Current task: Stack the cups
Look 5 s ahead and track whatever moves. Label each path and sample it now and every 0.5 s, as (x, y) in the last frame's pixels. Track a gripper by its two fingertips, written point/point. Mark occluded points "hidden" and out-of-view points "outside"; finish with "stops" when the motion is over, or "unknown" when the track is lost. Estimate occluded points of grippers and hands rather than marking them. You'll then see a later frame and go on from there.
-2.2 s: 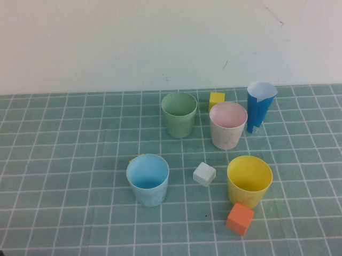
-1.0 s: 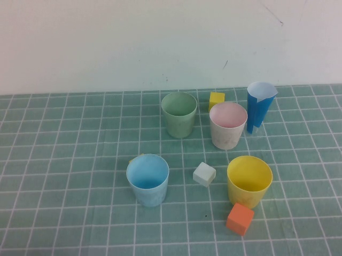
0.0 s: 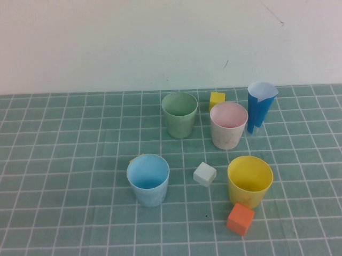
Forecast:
light blue cup: (148, 180) (148, 180) (148, 180) (148, 180) (156, 159) (177, 70) (175, 97) (178, 106) stops
yellow cup: (249, 181) (249, 181) (249, 181) (249, 181) (249, 181) (249, 181) (249, 181) (249, 181) (249, 181) (250, 179) (251, 174)
robot's left gripper: outside outside (74, 145)/(95, 157) (125, 156)/(145, 168) (144, 156)/(145, 156) (166, 64)/(167, 64) (160, 85)/(162, 86) (134, 28)/(136, 29) outside (73, 48)/(73, 48) (55, 117)/(55, 117)
robot's right gripper: outside outside outside outside outside outside outside outside outside (267, 175)/(270, 160) (256, 181)/(261, 163)

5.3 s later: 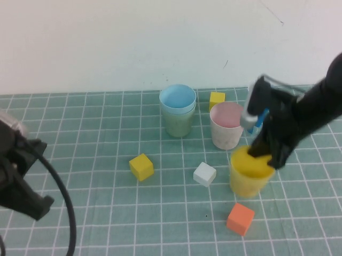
yellow cup: (251, 171) (230, 82) (234, 99) (230, 117) (227, 113) (215, 93) (181, 74) (175, 87) (176, 95) stops
pink cup: (228, 125) (228, 125) (228, 125) (229, 127) (227, 122) (213, 101) (179, 84) (174, 95) (176, 102) stops
robot's left gripper: (42, 144)/(42, 144) (43, 183)/(43, 183) (45, 174)/(45, 174) (46, 173)/(46, 173) (47, 171)/(47, 171) (48, 171)/(48, 171) (49, 170)/(49, 170) (48, 170)/(49, 170) (47, 162)/(47, 162) outside outside
robot's right gripper: (253, 157)/(253, 156) (234, 64)/(235, 63) (236, 84)/(237, 80) (220, 96)/(223, 79) (218, 135)/(221, 120) (210, 93)/(211, 90) (172, 85)/(172, 82) (173, 98)/(173, 94) (185, 71)/(187, 60) outside outside

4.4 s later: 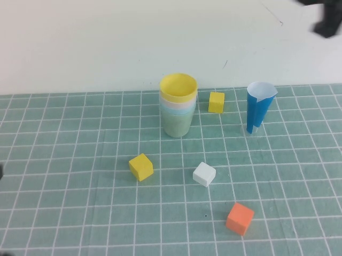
robot's left gripper: outside outside outside (1, 243)/(1, 243) outside outside stops

